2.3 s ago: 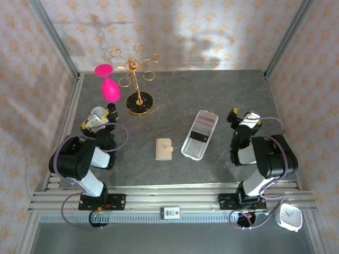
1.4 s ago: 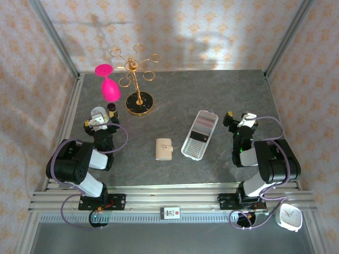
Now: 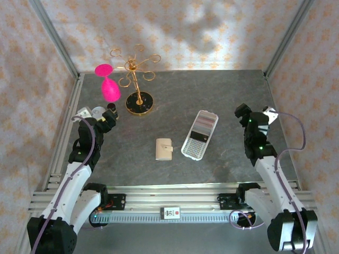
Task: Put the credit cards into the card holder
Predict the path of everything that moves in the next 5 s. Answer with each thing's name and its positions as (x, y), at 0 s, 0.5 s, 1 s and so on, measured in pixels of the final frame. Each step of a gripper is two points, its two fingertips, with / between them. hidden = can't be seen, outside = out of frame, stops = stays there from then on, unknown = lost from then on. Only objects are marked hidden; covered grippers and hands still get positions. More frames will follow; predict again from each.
beige card holder: (164, 149) (164, 149) (164, 149) (164, 149) (164, 149) (164, 149) (163, 147) (157, 139) (152, 132) (149, 131) (147, 131)
robot's left gripper: (91, 122)/(107, 112) (124, 141)/(136, 133) (138, 150)/(149, 144) (143, 155)/(153, 148) (149, 156)/(157, 150) (156, 155)/(162, 151) (161, 151)/(161, 151) (153, 141)/(153, 141) (148, 136)/(148, 136) (148, 136)/(148, 136) (143, 134)/(143, 134)
robot's right gripper: (245, 106)/(259, 120) (219, 107)/(230, 117) (169, 125)/(171, 125) (169, 141)/(169, 141) (171, 142)/(171, 142) (171, 143)/(171, 143) (171, 142)/(171, 142) (162, 122)/(169, 124) (152, 128)/(161, 129) (152, 131)/(160, 132) (172, 137)/(178, 138)

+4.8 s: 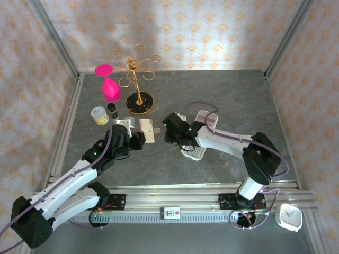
beige card holder: (147, 131) (147, 132) (153, 135) (154, 137) (156, 143) (157, 149) (157, 153) (155, 153) stops
robot's left gripper: (145, 135)/(145, 135) (145, 137)/(145, 137) (150, 140)/(150, 140) (151, 141)/(151, 141) (152, 147)/(154, 147) (142, 155)/(153, 151) (140, 148)/(152, 144) (144, 139)/(149, 136) (147, 155)/(155, 151) stops
robot's right gripper: (168, 137)/(173, 137) (164, 125)/(172, 127) (163, 131)/(170, 133) (166, 135)/(172, 137) (168, 138)/(168, 138) (167, 142)/(167, 142) (167, 142)/(167, 142) (166, 142)/(167, 142) (166, 141)/(166, 141) stops

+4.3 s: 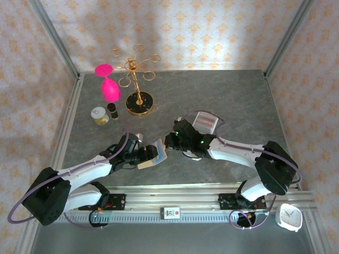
robot's left gripper: (146, 157)/(157, 152) (147, 157)/(157, 153) (143, 155)/(152, 152) (138, 157)/(144, 155) (138, 158)/(141, 157) (138, 158)/(141, 157) (138, 159)/(141, 157) (138, 159)/(141, 158) (137, 160)/(141, 159) (137, 160)/(141, 159) (135, 154)/(138, 153)
robot's right gripper: (166, 141)/(166, 141) (166, 140)/(166, 140) (171, 138)/(171, 138) (173, 138)/(173, 138) (172, 136)/(179, 139) (164, 143)/(170, 144) (162, 153)/(169, 154) (160, 153)/(167, 154) (154, 152)/(162, 154) (148, 150)/(155, 152) (148, 151)/(153, 153)

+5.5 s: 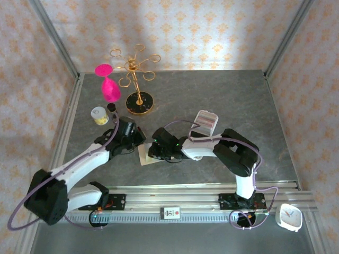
robot's left gripper: (143, 137)/(143, 137) (152, 142)/(152, 142) (152, 146)/(152, 146) (151, 147)/(151, 147) (151, 148)/(151, 148) (143, 135)/(149, 132) (140, 133)/(144, 131) (138, 133)/(142, 131) (130, 132)/(134, 129) (133, 140)/(136, 138) (129, 155)/(135, 151)
robot's right gripper: (150, 154)/(152, 154) (150, 154)/(152, 154) (152, 155)/(154, 155) (155, 150)/(162, 151) (154, 154)/(159, 155) (144, 152)/(149, 153) (135, 158)/(143, 158) (133, 159)/(145, 159) (135, 155)/(145, 154) (146, 156)/(147, 155) (142, 155)/(144, 155)

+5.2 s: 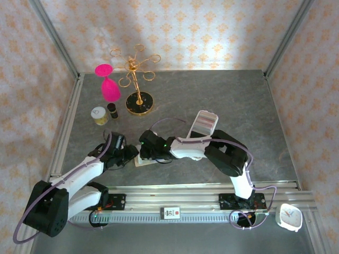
black credit card: (199, 137) hidden hidden (199, 137) (199, 137) (199, 137) (199, 138) (197, 141) (196, 144) stops
robot's left gripper: (131, 157)/(136, 152) (135, 157)/(138, 155) (136, 152)/(138, 151) (128, 144)/(134, 141) (129, 141)/(135, 137) (133, 139)/(139, 134) (134, 140)/(140, 135) stops
robot's right gripper: (143, 154)/(145, 154) (157, 136)/(160, 136) (180, 119)/(193, 116) (199, 129)/(214, 115) (203, 134)/(214, 118) (199, 135)/(209, 118) (197, 133)/(205, 118) (198, 132)/(202, 120) (198, 129)/(201, 122) (197, 135)/(203, 118) (194, 134)/(200, 118)

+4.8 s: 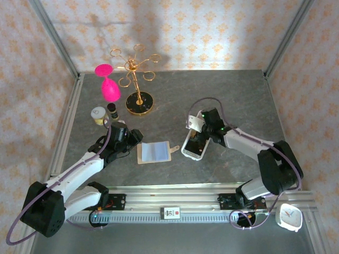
gold credit card: (199, 136) (199, 136) (199, 136) (199, 136) (199, 136) (199, 136) (195, 133) (186, 131) (171, 139) (181, 139) (191, 138)
robot's left gripper: (136, 139)/(141, 135) (135, 140)/(140, 136) (135, 141)/(140, 136) (135, 141)/(140, 136) (136, 141)/(141, 136) (140, 145)/(145, 141) (145, 144)/(149, 142) (144, 149)/(147, 147) (142, 153)/(144, 152) stops
robot's right gripper: (196, 134)/(202, 118) (194, 133)/(199, 119) (195, 132)/(197, 123) (195, 131)/(197, 125) (196, 129)/(197, 126) (196, 131)/(196, 131) (193, 129)/(193, 129) (182, 120)/(182, 120) (171, 133)/(171, 133) (178, 129)/(178, 129) (195, 128)/(195, 128)

